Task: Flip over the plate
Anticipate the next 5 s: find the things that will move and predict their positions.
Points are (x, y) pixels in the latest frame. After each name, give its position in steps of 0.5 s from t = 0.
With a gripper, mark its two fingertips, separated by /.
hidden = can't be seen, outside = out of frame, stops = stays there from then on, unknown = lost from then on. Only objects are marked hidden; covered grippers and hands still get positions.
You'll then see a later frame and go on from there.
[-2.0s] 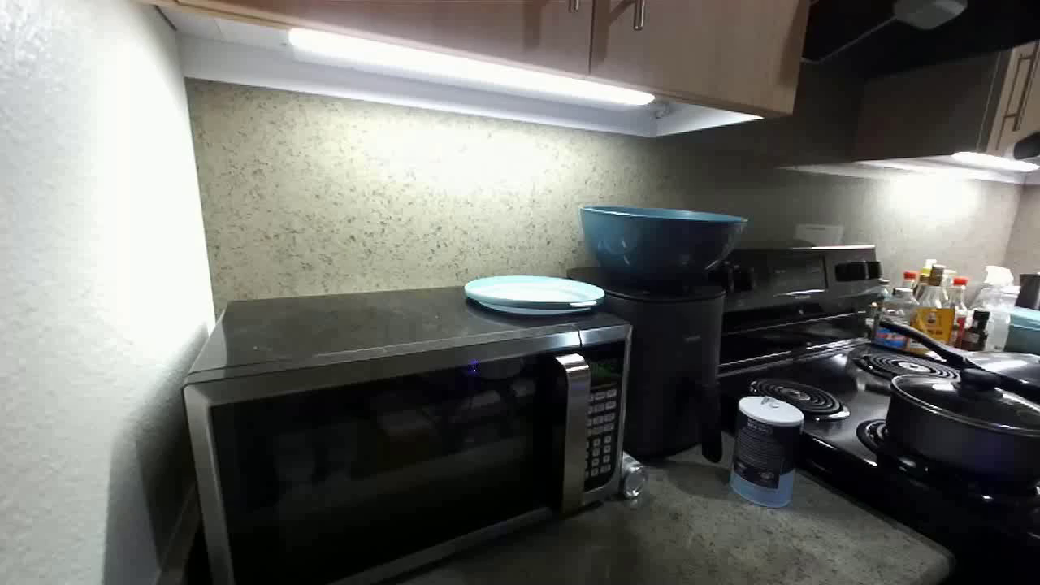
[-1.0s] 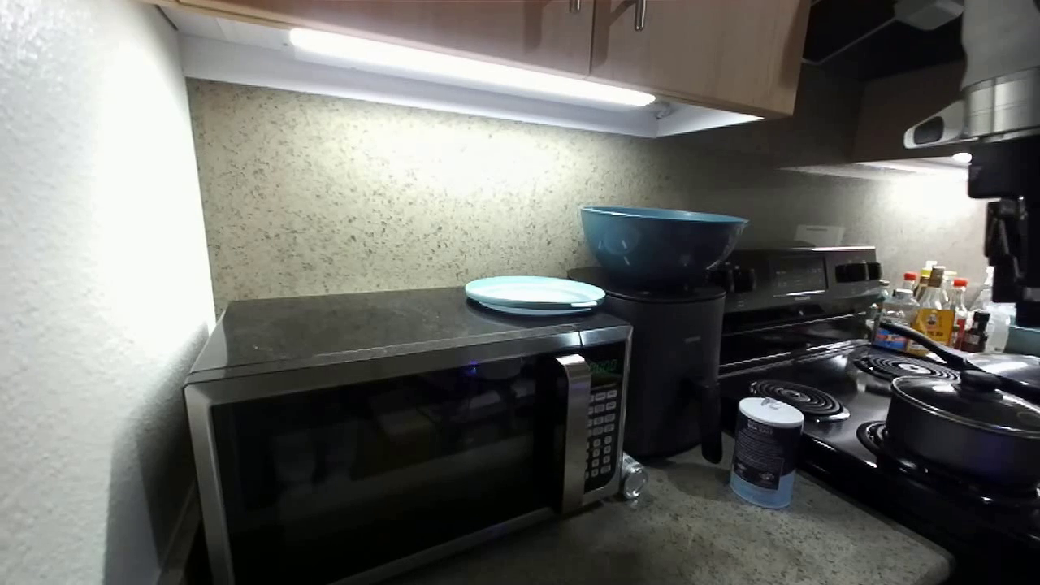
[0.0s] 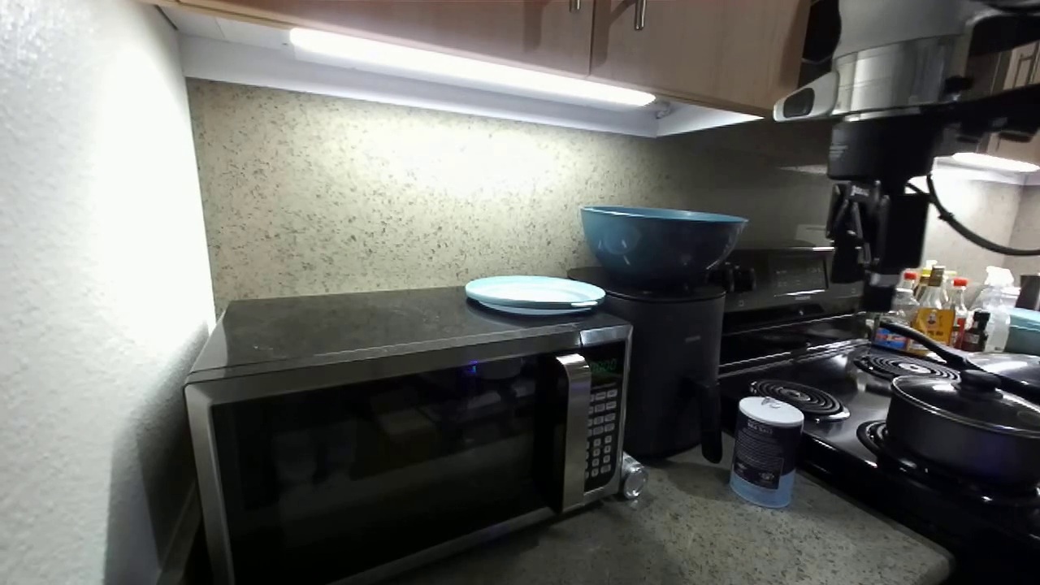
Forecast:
gripper: (843, 283)/(872, 310) (745, 268)/(741, 287) (689, 275)/(669, 276) (640, 321)/(607, 316) (628, 291)/(589, 284) (638, 290)/(594, 277) (616, 286)/(573, 259) (622, 299)/(579, 273) (634, 312)/(590, 285) (603, 298)/(564, 264) (608, 301)/(568, 268)

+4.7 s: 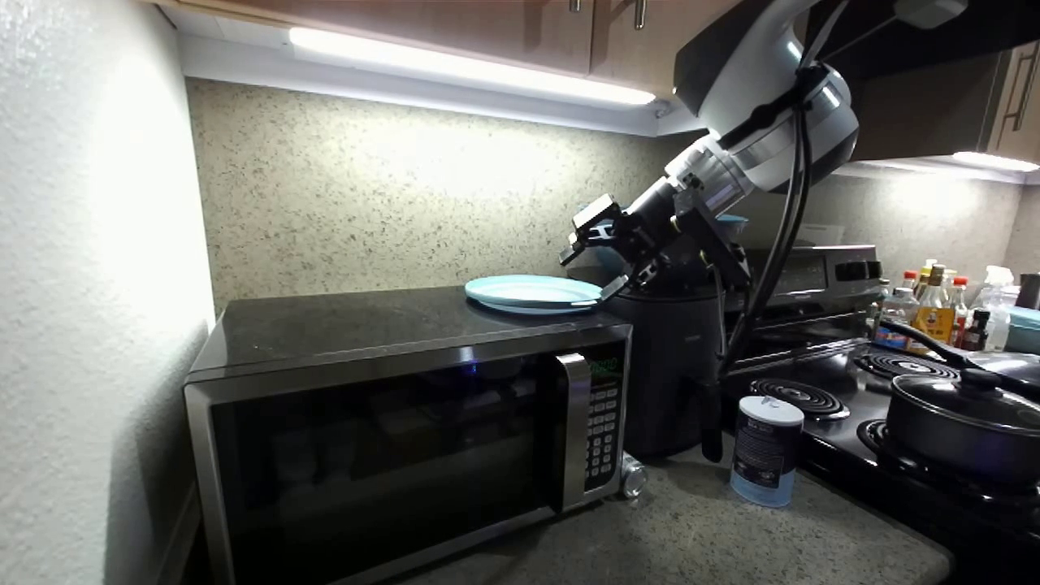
gripper: (601, 298)/(562, 264) (613, 304)/(573, 270) (617, 315)/(577, 281) (600, 308)/(577, 289) (585, 300)/(582, 298) (593, 304)/(578, 292) (616, 310)/(582, 282) (610, 302)/(573, 268) (602, 303)/(566, 268) (593, 309)/(565, 279) (578, 301)/(568, 290)

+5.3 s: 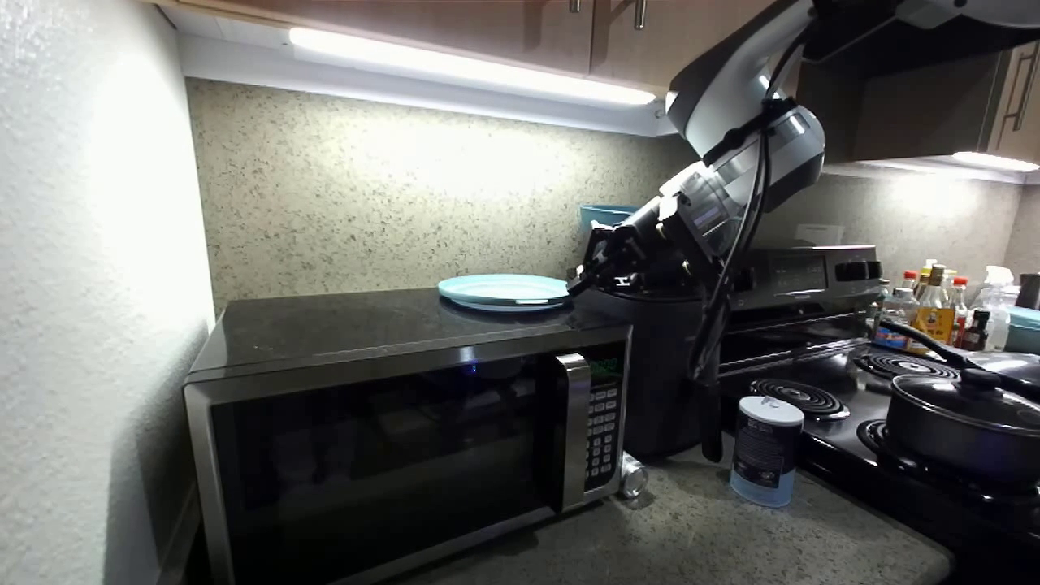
gripper: (570, 293)/(568, 291) (574, 287)/(565, 277) (564, 297)/(537, 268) (559, 299)/(519, 256) (560, 300)/(520, 257) (507, 306)/(476, 245) (505, 318)/(475, 257) (532, 320)/(500, 261) (536, 308)/(506, 254) (512, 294)/(494, 253) (496, 286)/(489, 271)

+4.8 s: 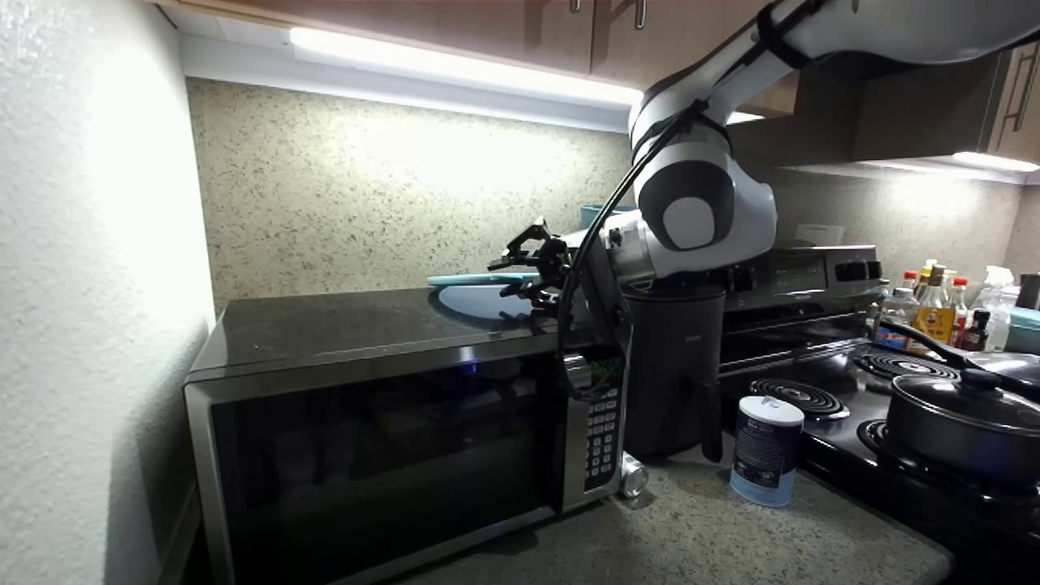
light blue plate: (496, 284) (499, 265) (501, 245) (507, 224) (526, 200) (544, 175) (562, 159) (568, 169) (553, 180) (539, 187) (528, 203)
gripper: (501, 291)/(490, 266) (490, 283)/(486, 274) (501, 286)/(497, 279) (548, 234)/(544, 229) (572, 219)/(567, 215) (610, 157)/(604, 154) (619, 156)/(614, 154) (619, 169)/(614, 169) (608, 166)/(603, 166) (598, 173)/(593, 173) (603, 159)/(598, 160)

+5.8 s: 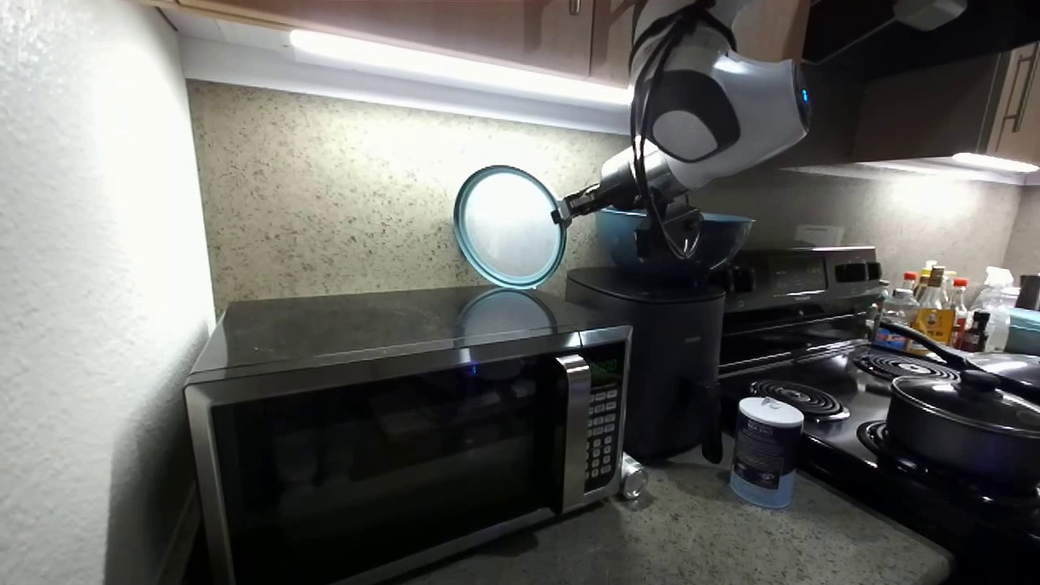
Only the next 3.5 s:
light blue plate: (510, 228) (495, 236) (488, 237) (458, 258) (454, 276) (450, 292) stops
gripper: (558, 216)/(554, 217) (540, 241)/(537, 242) (535, 245)/(531, 247) (501, 275)/(499, 279) (505, 266)/(501, 274) (519, 254)/(508, 276) (532, 232)/(513, 259) (532, 232)/(513, 259)

